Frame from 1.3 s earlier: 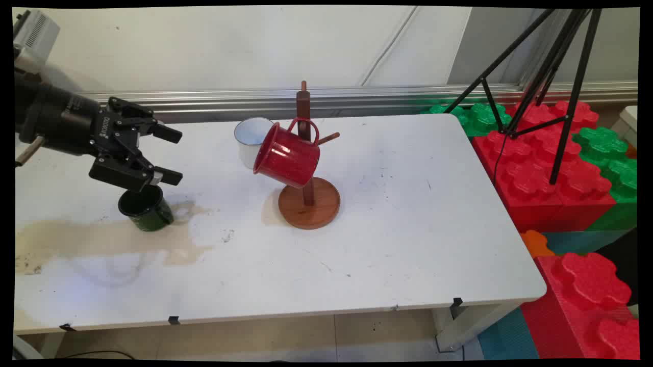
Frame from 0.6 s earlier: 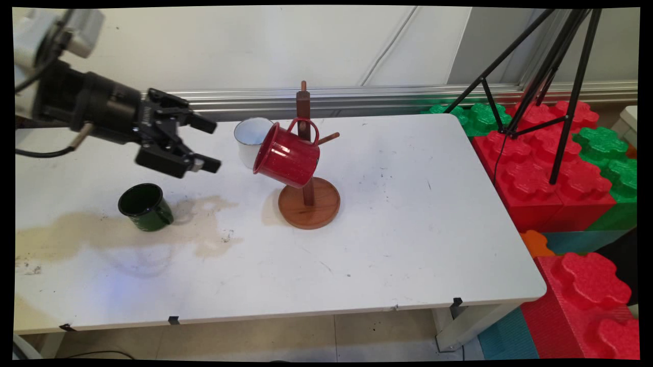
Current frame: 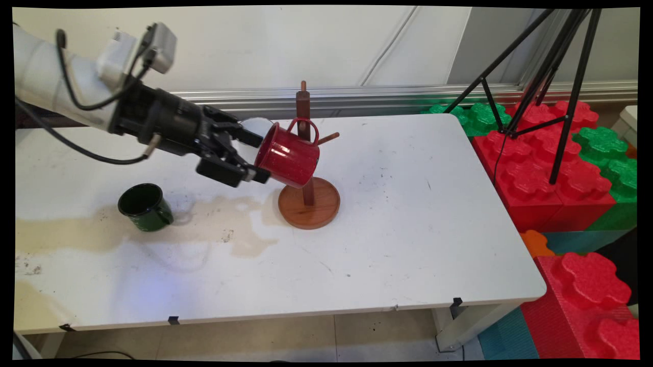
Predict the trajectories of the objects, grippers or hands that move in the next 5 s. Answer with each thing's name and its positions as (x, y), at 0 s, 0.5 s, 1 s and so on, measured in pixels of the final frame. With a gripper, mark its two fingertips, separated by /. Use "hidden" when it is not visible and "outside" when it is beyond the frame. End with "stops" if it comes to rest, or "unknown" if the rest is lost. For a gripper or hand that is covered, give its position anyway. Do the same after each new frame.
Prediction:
red enamel mug: (288, 155) (290, 155) (292, 155) (296, 152) (299, 150) (301, 154) (264, 191) (225, 190) (220, 181) (216, 172) (219, 174)
black two-finger gripper: (268, 177)/(266, 144) (286, 180)/(283, 155) (302, 181)/(297, 165) (302, 178)/(298, 164) (303, 174)/(299, 163) (304, 177)/(301, 166) (262, 218)/(262, 207) (224, 216)/(224, 205) (218, 206)/(219, 196) (214, 195)/(215, 186) (217, 196)/(217, 187)

